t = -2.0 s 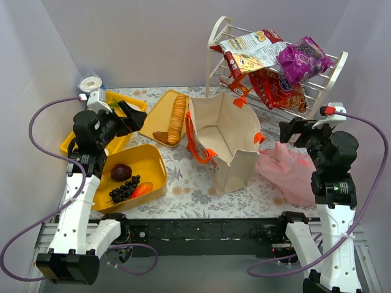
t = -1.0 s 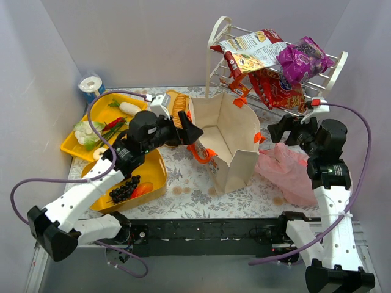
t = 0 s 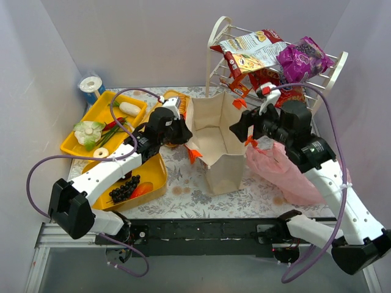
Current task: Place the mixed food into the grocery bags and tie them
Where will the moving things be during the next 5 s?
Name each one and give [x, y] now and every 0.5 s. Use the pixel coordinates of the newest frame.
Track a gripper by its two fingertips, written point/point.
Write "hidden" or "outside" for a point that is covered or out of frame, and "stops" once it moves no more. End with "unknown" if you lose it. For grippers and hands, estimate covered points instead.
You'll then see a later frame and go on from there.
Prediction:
beige tote bag with orange handles: [219, 142] [213, 144] [211, 144] stops
purple snack bag: [304, 60] [304, 60] [304, 60] [305, 60] [304, 59] [267, 59] [229, 108] [210, 141] [206, 161] stops
robot's left gripper: [191, 134]/[192, 134] [186, 132]/[187, 132] [184, 132]/[185, 133] [184, 134]/[185, 134] [184, 134]/[185, 134] [185, 134]/[185, 135] [184, 135]/[185, 135] [184, 135]/[185, 135] [184, 135]/[185, 136] [187, 136]/[188, 136] [188, 135]/[188, 136]
robot's right gripper: [230, 126]/[246, 118] [259, 41]/[288, 34] [282, 53]/[310, 45] [288, 60]/[307, 55] [306, 52]/[306, 52] [281, 53]/[281, 53] [216, 113]/[216, 113] [222, 127]/[222, 127] [208, 129]/[225, 116] [222, 67]/[244, 51] [223, 59]/[242, 42]

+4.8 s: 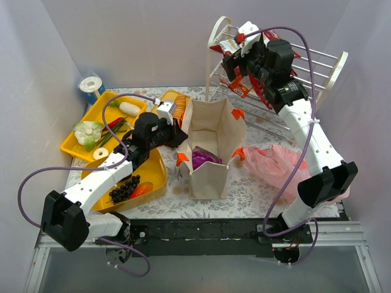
beige tote bag with orange handles: [211, 147] [211, 147] [211, 147] [211, 147] [211, 147] [212, 147] [211, 148] [210, 148] [210, 148] [211, 147] [216, 140]
red and white cassava chips bag: [254, 53] [253, 52] [250, 49] [238, 54] [220, 84] [215, 125] [209, 139] [204, 144] [205, 144] [205, 144] [209, 139]
robot's right gripper: [222, 63]/[241, 47] [220, 61]/[238, 45] [230, 55]/[231, 54] [238, 41]/[238, 41] [229, 58]/[229, 58] [226, 109]/[226, 109] [202, 134]/[202, 134] [197, 150]/[203, 147] [204, 128]/[221, 119] [241, 137]/[255, 134] [240, 116]/[240, 116]

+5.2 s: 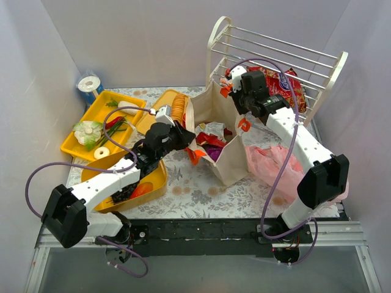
beige tote bag with orange handles: [219, 134] [227, 121] [231, 120] stops
purple snack bag: [213, 153] [229, 139] [239, 133] [239, 132] [239, 132] [239, 132] [239, 132] [239, 132] hidden hidden hidden
red and white cassava chips bag: [213, 134] [224, 122] [227, 120] [228, 120] [228, 120] [228, 120] [228, 120] [228, 120] hidden hidden [228, 120]
pink plastic bag: [293, 174] [301, 173] [302, 173] [302, 173] [302, 173] [311, 157] [300, 105] [227, 83] [200, 125] [195, 133] [186, 149]
robot's left gripper: [195, 134]/[196, 134] [209, 127]/[210, 126] [212, 122]/[224, 119] [195, 111]/[215, 112] [173, 114]/[191, 115] [171, 112]/[190, 114] [165, 108]/[185, 110] [160, 97]/[178, 95] [147, 111]/[163, 102] [152, 120]/[160, 114] [142, 117]/[143, 117]
robot's right gripper: [238, 104]/[238, 104] [235, 90]/[235, 90] [227, 87]/[240, 76] [246, 90]/[268, 81] [273, 144]/[296, 142] [305, 105]/[305, 105] [286, 43]/[286, 43] [220, 61]/[220, 61] [194, 96]/[194, 96] [192, 117]/[192, 117] [168, 138]/[168, 138]

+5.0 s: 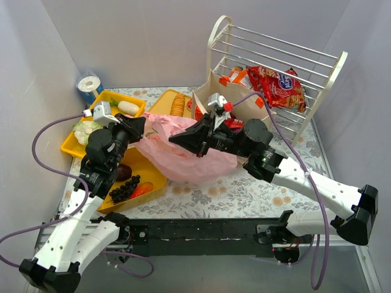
pink plastic bag: [185, 148] [195, 160] [203, 171] [202, 174] [202, 174] [204, 174] [209, 170] [213, 167] stops
robot's left gripper: [143, 117]/[144, 116] [163, 127]/[164, 127] [179, 138]/[179, 139] [179, 143]/[180, 144] [178, 144]/[179, 145] [177, 143]/[178, 144] [174, 141]/[176, 142] [161, 124]/[179, 132] [132, 116]/[152, 112] [114, 168]/[130, 151] [113, 182]/[126, 164]
robot's right gripper: [169, 137]/[169, 137] [206, 144]/[206, 144] [238, 146]/[254, 145] [204, 128]/[214, 122] [182, 157]/[186, 155] [193, 181]/[209, 173] [214, 166]/[232, 162] [210, 161]/[228, 157] stops

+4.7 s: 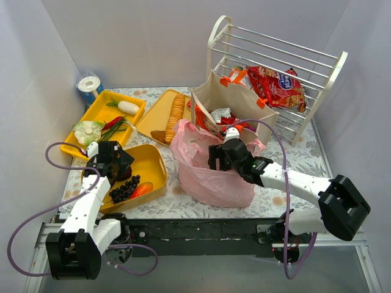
dark red round fruit: [121, 172] [121, 172] [152, 136] [183, 116] [204, 137] hidden hidden hidden hidden hidden hidden
green onion bunch: [114, 130] [114, 130] hidden hidden [114, 130] [114, 130] [114, 130] [114, 130] [117, 127] [120, 113] [154, 105]
robot's left gripper: [114, 179]/[128, 161] [117, 178]/[125, 167] [122, 139]/[135, 130] [187, 113]/[200, 117] [194, 134]/[207, 143] [188, 132]/[208, 145] [118, 97]/[140, 90] [118, 123]/[133, 112] [131, 122]/[135, 119] [126, 112]/[128, 111] [149, 94]/[151, 94]
robot's right gripper: [209, 161]/[226, 157] [209, 161]/[225, 157] [208, 161]/[225, 157] [208, 161]/[225, 157] [209, 162]/[225, 158] [209, 162]/[226, 158] [210, 162]/[226, 159] [209, 163]/[225, 159] [209, 163]/[225, 159] [204, 157]/[221, 150] [202, 143]/[218, 129]

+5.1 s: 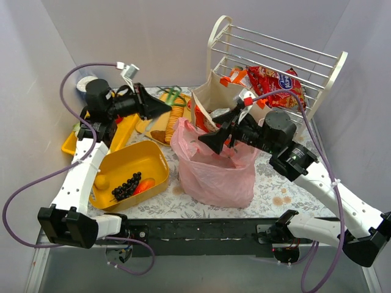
pink plastic bag: [215, 165] [215, 165] [215, 165] [215, 165] [215, 165] [215, 165] [214, 166] [209, 171] [211, 172] [219, 161] [222, 162]
green onion bunch: [167, 104] [181, 130] [190, 137] [203, 130] [223, 129] [225, 138] [218, 145] [211, 159] [221, 163] [237, 161] hidden
robot's left gripper: [169, 105]/[170, 106] [186, 133]/[185, 135] [192, 142]/[191, 144] [196, 140]/[193, 146] [174, 109]/[189, 118] [176, 125]/[191, 129] [187, 134]/[188, 134] [185, 129]/[186, 129] [184, 127]/[184, 127] [182, 123]/[183, 124] [166, 113]/[183, 121]
robot's right gripper: [199, 135]/[212, 119] [198, 133]/[203, 108] [198, 152]/[196, 123] [196, 138]/[196, 138] [219, 127]/[219, 126] [221, 134]/[221, 134] [204, 140]/[205, 140] [195, 158]/[195, 157] [211, 172]/[211, 171] [231, 155]/[235, 153] [222, 157]/[238, 148]

